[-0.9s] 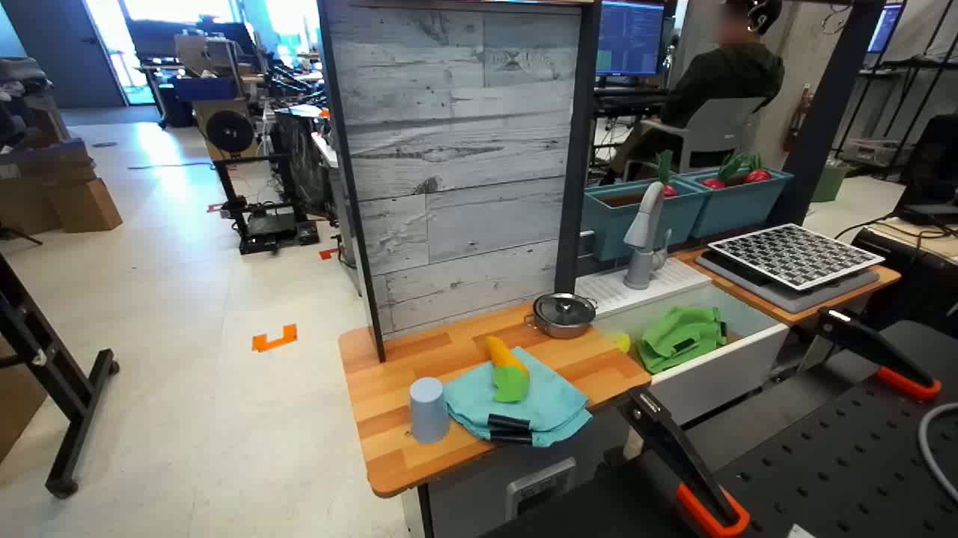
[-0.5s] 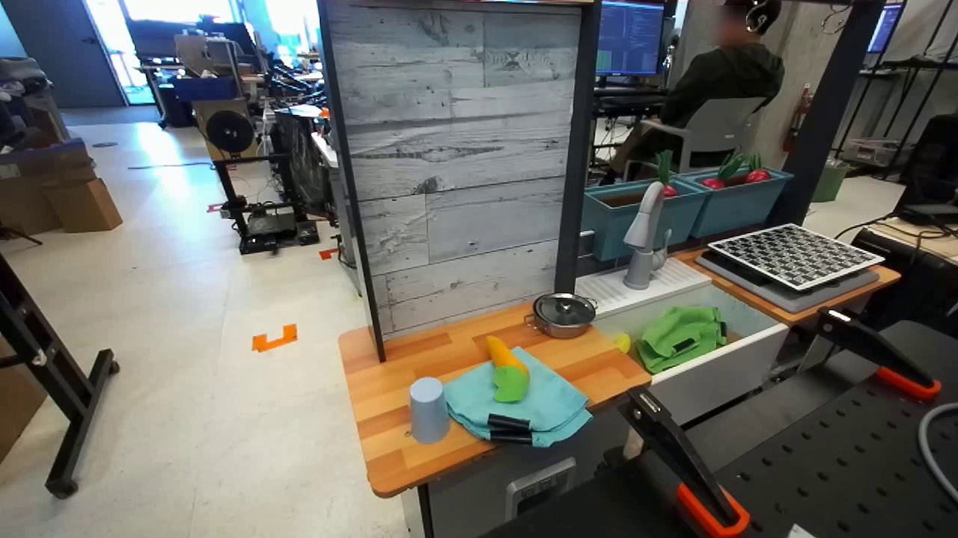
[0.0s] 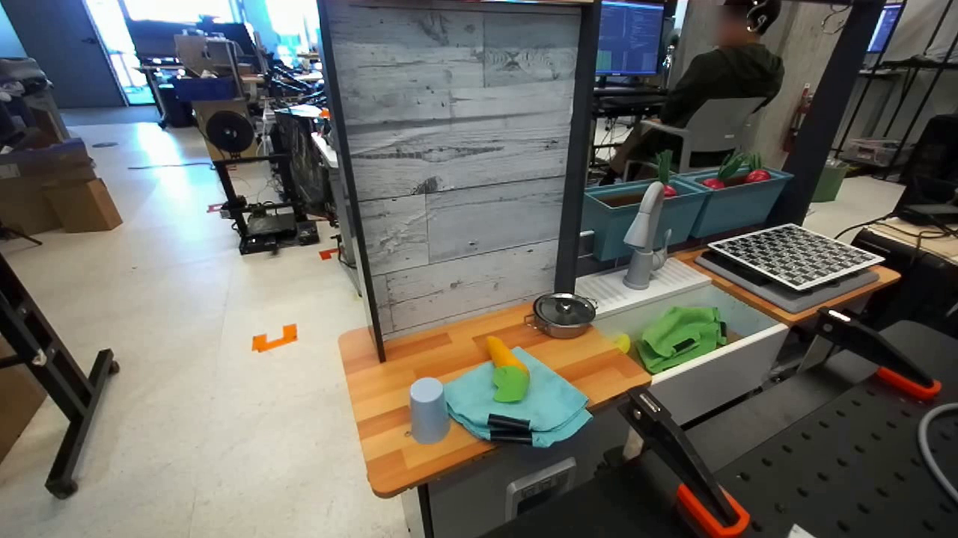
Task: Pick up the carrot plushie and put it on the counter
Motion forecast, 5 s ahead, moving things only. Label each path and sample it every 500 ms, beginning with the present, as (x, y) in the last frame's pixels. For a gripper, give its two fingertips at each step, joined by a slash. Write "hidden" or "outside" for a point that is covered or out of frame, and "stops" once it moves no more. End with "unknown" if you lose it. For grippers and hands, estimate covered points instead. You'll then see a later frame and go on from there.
orange carrot plushie: (507, 371) (507, 371) (507, 371) (507, 371) (507, 371) (513, 368) (519, 366) (520, 361) (507, 349) (495, 333) (495, 318)
gripper: outside (745, 81)/(692, 92) (637, 233)/(580, 242) (604, 309)/(548, 320) (586, 343)/(531, 361) (561, 351)/(506, 375) (548, 355)/(513, 374) (528, 359)/(519, 364) (517, 356)/(511, 359) (491, 322)/(484, 322) (511, 297)/(503, 296)

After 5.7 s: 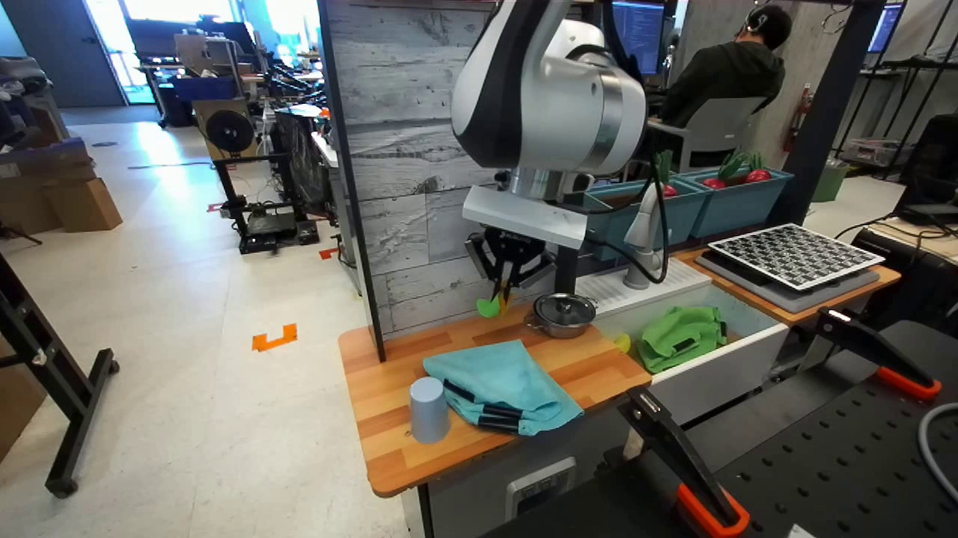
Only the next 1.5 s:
orange carrot plushie: (495, 299) (488, 316) stops
gripper: (503, 303)/(497, 301) (494, 319)/(488, 317) (494, 329)/(482, 326) (503, 326)/(463, 318)

